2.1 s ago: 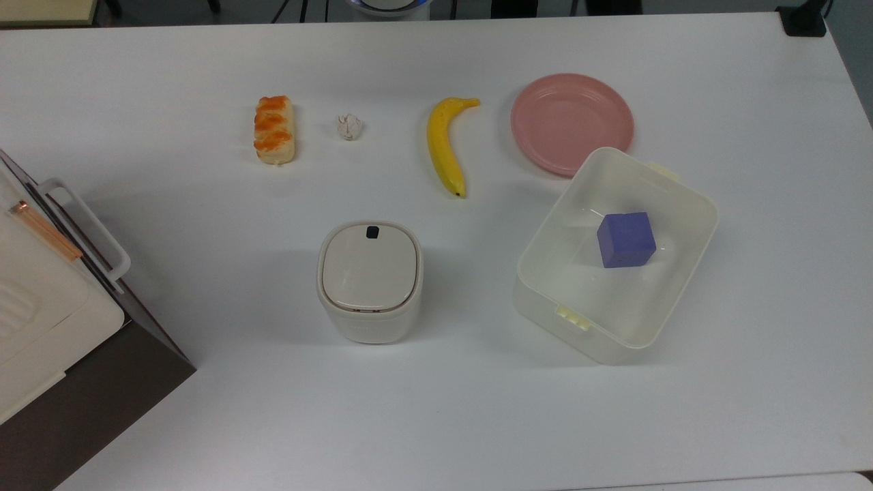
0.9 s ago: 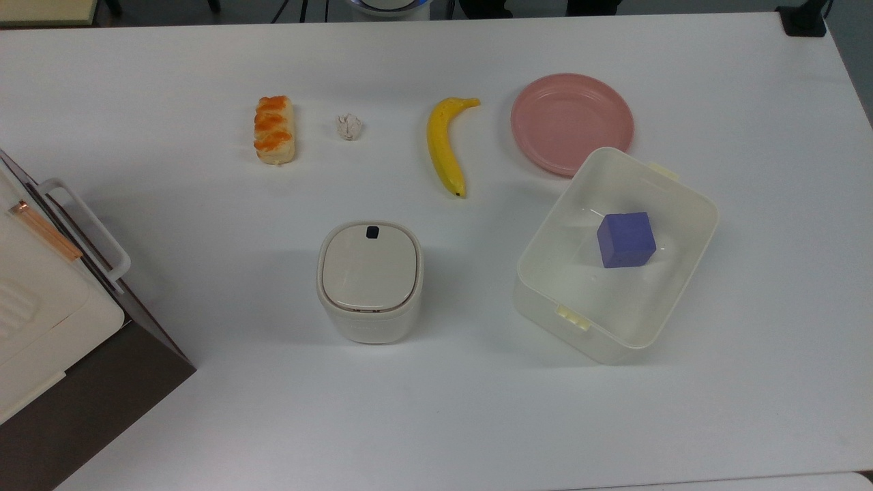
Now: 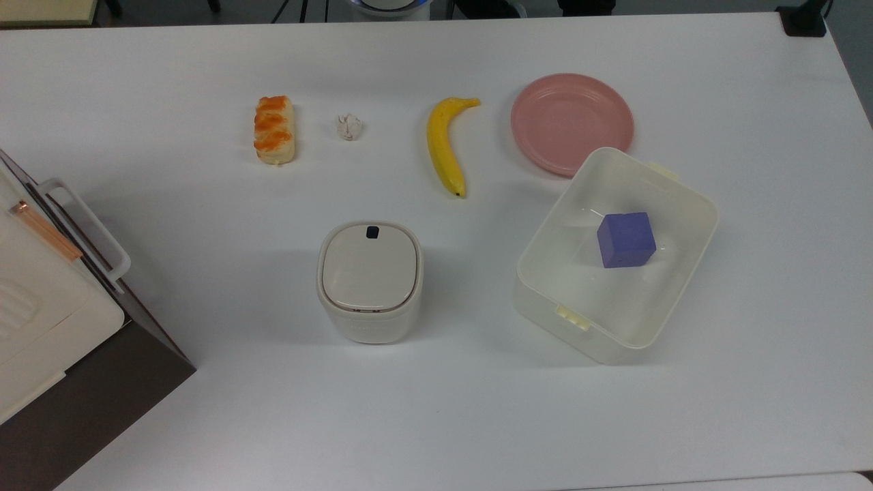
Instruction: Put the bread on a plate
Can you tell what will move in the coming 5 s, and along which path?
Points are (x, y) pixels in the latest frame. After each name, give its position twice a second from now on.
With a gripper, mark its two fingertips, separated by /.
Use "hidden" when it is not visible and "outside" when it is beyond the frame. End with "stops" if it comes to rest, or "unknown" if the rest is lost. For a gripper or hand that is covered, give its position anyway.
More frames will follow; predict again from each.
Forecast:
toasted bread roll: (274, 130) (274, 130) (274, 130) (274, 130) (274, 130) (274, 130) (274, 130) (274, 130) (273, 130) (269, 134) (367, 104)
black robot gripper: outside outside outside outside outside (191, 49)/(263, 52) (214, 97)/(278, 97) (232, 118)/(291, 117) (244, 128)/(297, 126) (252, 129)/(290, 126) (350, 96)/(377, 97)

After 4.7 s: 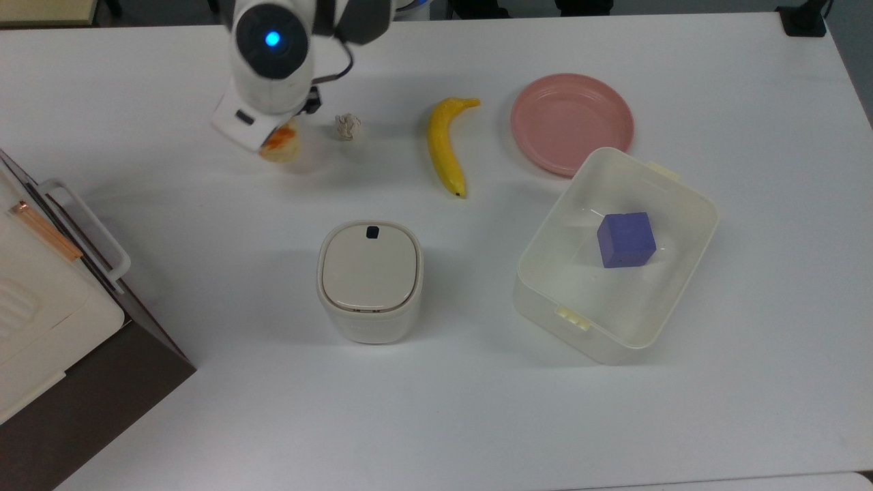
toasted bread roll: (280, 127) (414, 92) (510, 74) (513, 88) (491, 88) (499, 94) (497, 94) (490, 100) (484, 107) (485, 114) (490, 123)
black robot gripper: (262, 120)/(300, 117) (397, 84)/(418, 86) (495, 65)/(502, 70) (505, 81)/(511, 85) (494, 85)/(502, 86) (486, 84)/(496, 85) (474, 81)/(484, 85) (479, 85)/(480, 84) (485, 90)/(477, 84) (483, 94)/(479, 91) (488, 94)/(492, 95)

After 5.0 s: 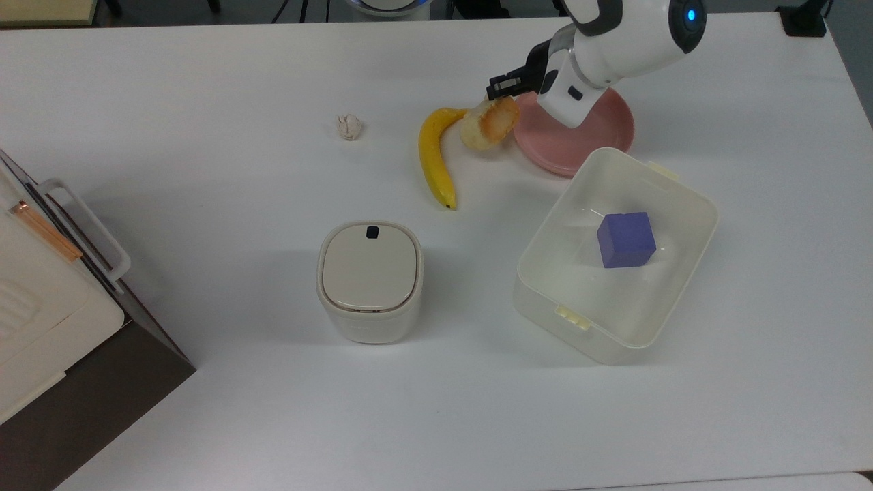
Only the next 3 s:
toasted bread roll: (491, 123) (540, 111) (553, 123) (550, 121) stops
black robot gripper: (488, 94)/(492, 94) (536, 82)/(543, 80) (554, 82)/(564, 78) (475, 64)/(522, 71) (412, 50)/(488, 65) outside outside

